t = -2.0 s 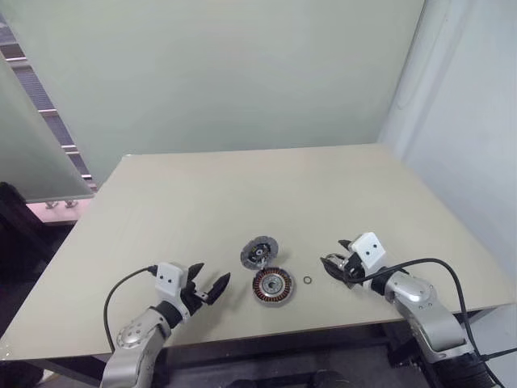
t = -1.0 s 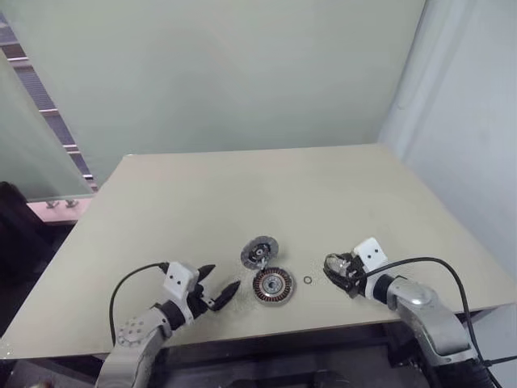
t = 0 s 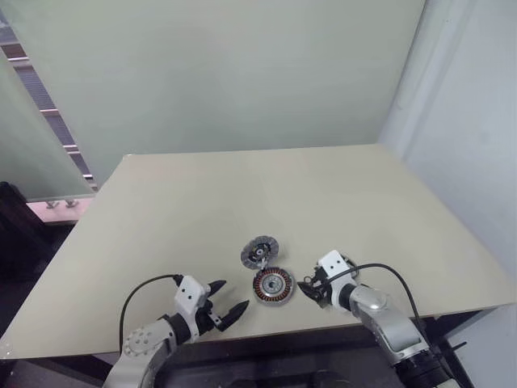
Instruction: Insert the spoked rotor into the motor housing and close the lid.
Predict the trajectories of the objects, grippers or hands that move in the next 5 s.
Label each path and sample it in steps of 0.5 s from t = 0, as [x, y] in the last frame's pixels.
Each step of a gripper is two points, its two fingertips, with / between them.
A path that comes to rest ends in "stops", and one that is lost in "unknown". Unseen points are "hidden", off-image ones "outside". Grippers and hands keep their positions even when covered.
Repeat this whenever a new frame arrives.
small black ring: [307, 280] [307, 280] [307, 280] [292, 268] [284, 274] [275, 281] [272, 284] stops
right gripper: [297, 283]/[316, 268] [300, 285]/[312, 275] [305, 282]/[308, 279] [290, 272]/[293, 268] [283, 278]/[286, 274] [275, 284]/[278, 280] [272, 286]/[275, 283] stops

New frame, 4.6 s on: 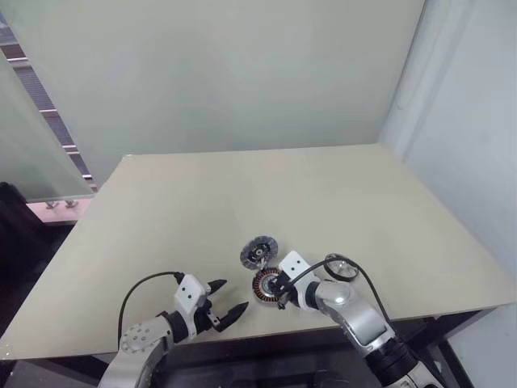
right gripper: [271, 285]/[275, 282] [271, 285]/[274, 282] [271, 285]/[273, 282] [270, 285]/[272, 282] [267, 285]/[270, 281] [268, 285]/[273, 279] [274, 282]/[276, 268] [289, 271]/[298, 256] [324, 255]/[341, 257] [351, 254]/[357, 271] [340, 260]/[347, 274]

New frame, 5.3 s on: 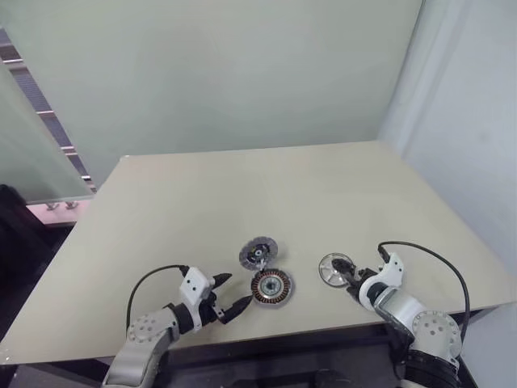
spoked metal rotor: [337, 270] [332, 264] [317, 264] [298, 269] [278, 273] [266, 277] [265, 279] [265, 280] [268, 282] stops
right gripper: [333, 262]/[339, 273] [333, 263]/[336, 268] [318, 263]/[322, 268] [299, 267]/[302, 272] [279, 271]/[282, 276] [267, 275]/[269, 279] [266, 277]/[268, 282] [266, 278]/[268, 283] [265, 286]/[268, 291] [261, 287]/[264, 291] [265, 284]/[268, 289]

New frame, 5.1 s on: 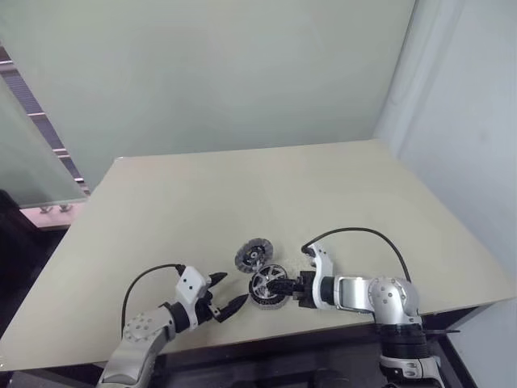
right gripper: [267, 284]/[269, 289] [269, 283]/[271, 288] [269, 282]/[272, 286] [270, 282]/[272, 286] [270, 283]/[272, 287] [267, 283]/[270, 288] [266, 281]/[269, 286] [277, 278]/[281, 283] [279, 274]/[283, 272] [273, 283]/[275, 280] [281, 292]/[285, 274]

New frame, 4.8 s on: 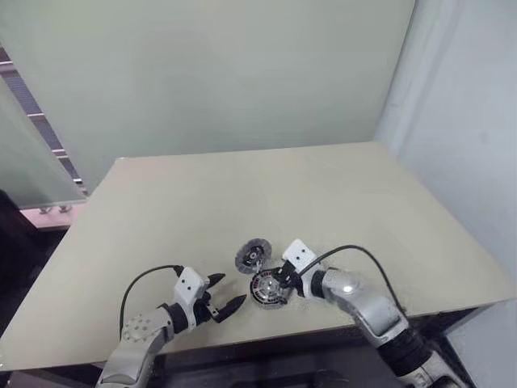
round grey hinged lid: [253, 256] [252, 256] [254, 256] [255, 256] [266, 253] [280, 251] [282, 252] [287, 256] [292, 266] stops
left gripper: [225, 274]/[246, 295] [228, 272]/[249, 293] [228, 277]/[249, 298] [228, 280]/[249, 301] [229, 281]/[249, 301] [229, 281]/[250, 302] [229, 280]/[250, 300] [223, 280]/[245, 299] [217, 280]/[239, 299] [211, 283]/[234, 301] [212, 277]/[233, 294]
right gripper: [273, 276]/[276, 272] [292, 315]/[297, 276] [286, 316]/[292, 275] [281, 314]/[287, 274] [279, 308]/[283, 272] [273, 304]/[283, 271] [259, 299]/[283, 274] [252, 298]/[281, 276] [239, 314]/[282, 275] [243, 282]/[271, 250] [325, 245]/[341, 224]

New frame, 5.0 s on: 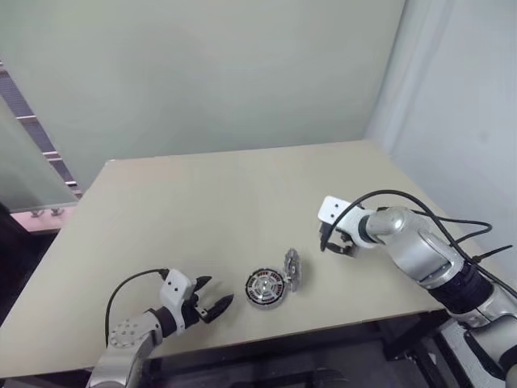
round grey hinged lid: [292, 269] [271, 271] [271, 272] [267, 277] [266, 280] [264, 287] stops
left gripper: [212, 277]/[233, 294] [213, 275]/[235, 293] [224, 283]/[225, 285] [225, 281]/[226, 283] [225, 280]/[226, 281] [225, 280]/[226, 281] [225, 282]/[226, 284] stops
right gripper: [325, 245]/[341, 224] [265, 276]/[282, 252] [261, 276]/[279, 250] [259, 284]/[276, 264] [255, 283]/[269, 264] [251, 291]/[266, 271] [250, 292]/[263, 271] stops

